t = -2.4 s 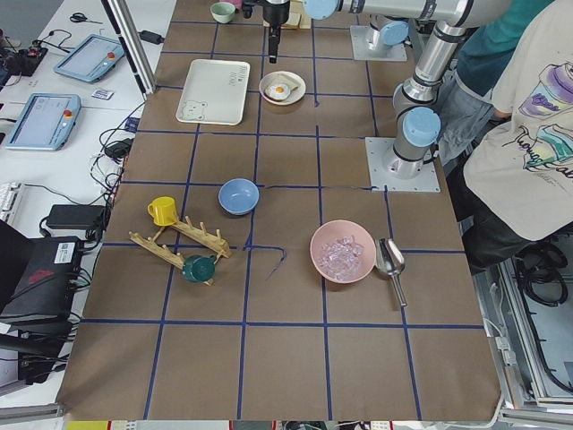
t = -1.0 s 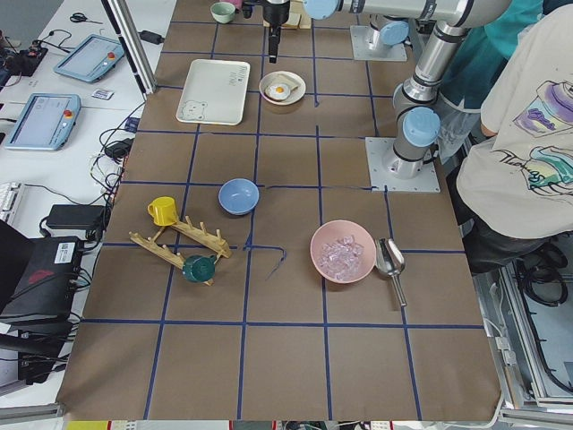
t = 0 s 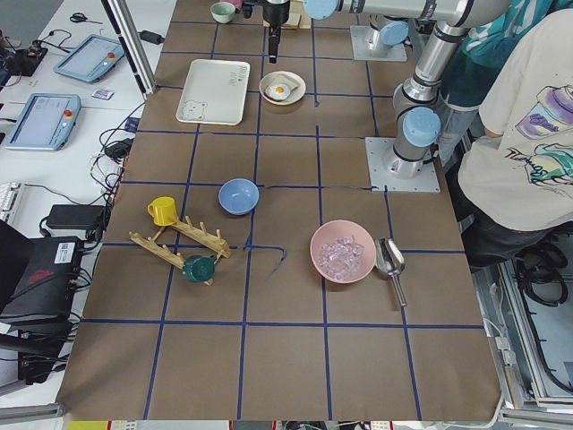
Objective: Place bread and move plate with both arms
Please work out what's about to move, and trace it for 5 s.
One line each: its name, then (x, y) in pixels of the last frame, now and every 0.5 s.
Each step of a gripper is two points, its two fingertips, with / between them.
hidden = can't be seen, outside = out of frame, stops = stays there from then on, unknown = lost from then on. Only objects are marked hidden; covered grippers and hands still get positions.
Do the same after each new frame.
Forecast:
bread slice: (286, 20) (286, 20) (286, 20) (286, 20) (286, 20) (286, 20) (286, 20) (286, 20) (286, 21) (285, 25) (278, 34)
robot's right gripper: outside outside (279, 10)/outside (291, 24)/(293, 9) (293, 30)/(295, 15) (292, 31)/(294, 16) (293, 29)/(294, 19) (293, 27)/(294, 20) (293, 25)/(293, 24) (288, 21)/(288, 20) (279, 18)/(279, 17)

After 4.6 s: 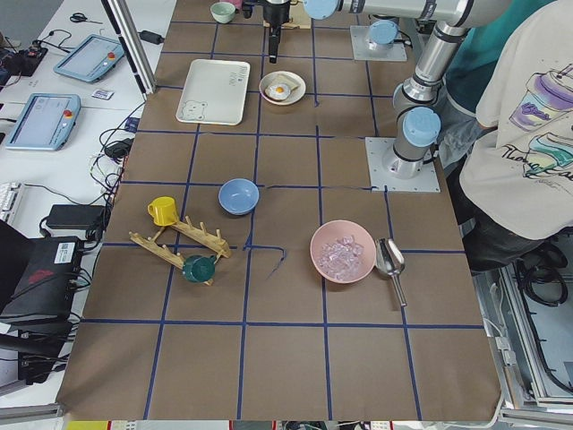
bread slice: (285, 25) (277, 35) (269, 45) (273, 63) (275, 73) (275, 79) stops
robot's left gripper: (273, 63)/(275, 45) (273, 63)/(275, 45) (273, 63)/(275, 45) (273, 63)/(275, 45) (273, 63)/(275, 45) (273, 63)/(275, 45) (273, 63)/(275, 45) (272, 65)/(273, 47) (274, 73)/(273, 55) (287, 98)/(283, 82) (296, 109)/(290, 96)
robot's right gripper: (287, 20)/(287, 19) (278, 19)/(278, 18) (280, 40)/(280, 39) (284, 67)/(285, 66) (286, 74)/(287, 73) (281, 76)/(284, 70) (275, 64)/(281, 49) (268, 18)/(268, 4) outside outside outside

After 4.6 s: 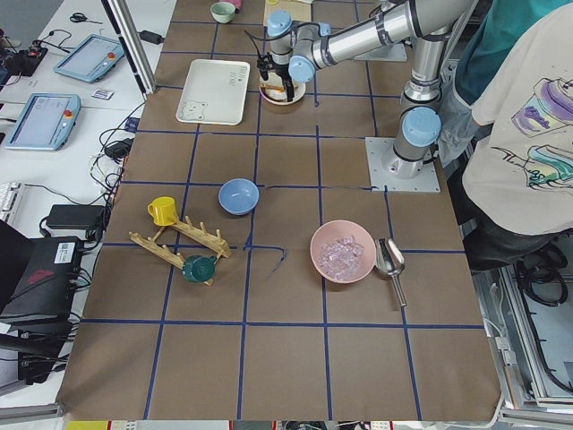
bread slice: (275, 82) (275, 82) (275, 82) (271, 80) (266, 79) (259, 76) (245, 71) (232, 75) (218, 79) (210, 82) (210, 82)
cream plate with fried egg toast: (282, 88) (282, 88) (282, 88) (278, 86) (272, 83) (265, 80) (252, 78) (238, 82) (225, 86) (217, 89) (217, 89)
robot's left gripper: (290, 101)/(284, 85) (296, 110)/(290, 97) (294, 110)/(290, 101) (292, 106)/(291, 105) (288, 101)/(287, 101) (275, 94)/(275, 93) (261, 92)/(261, 91) (236, 92)/(236, 91) (226, 100)/(225, 99) (226, 105)/(225, 103) (232, 98)/(226, 82)

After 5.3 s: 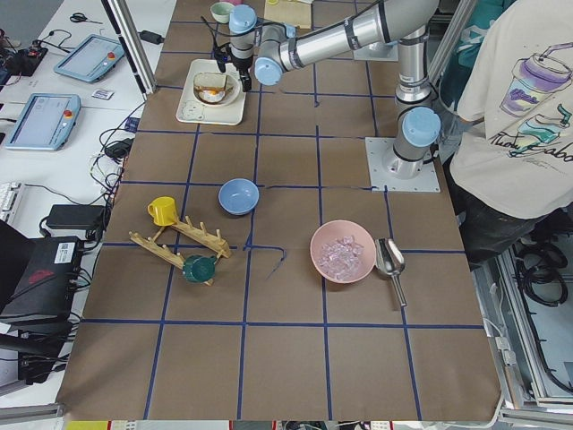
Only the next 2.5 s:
robot's left gripper: (245, 91)/(239, 71) (281, 80)/(275, 62) (298, 69)/(297, 51) (287, 72)/(288, 54) stops

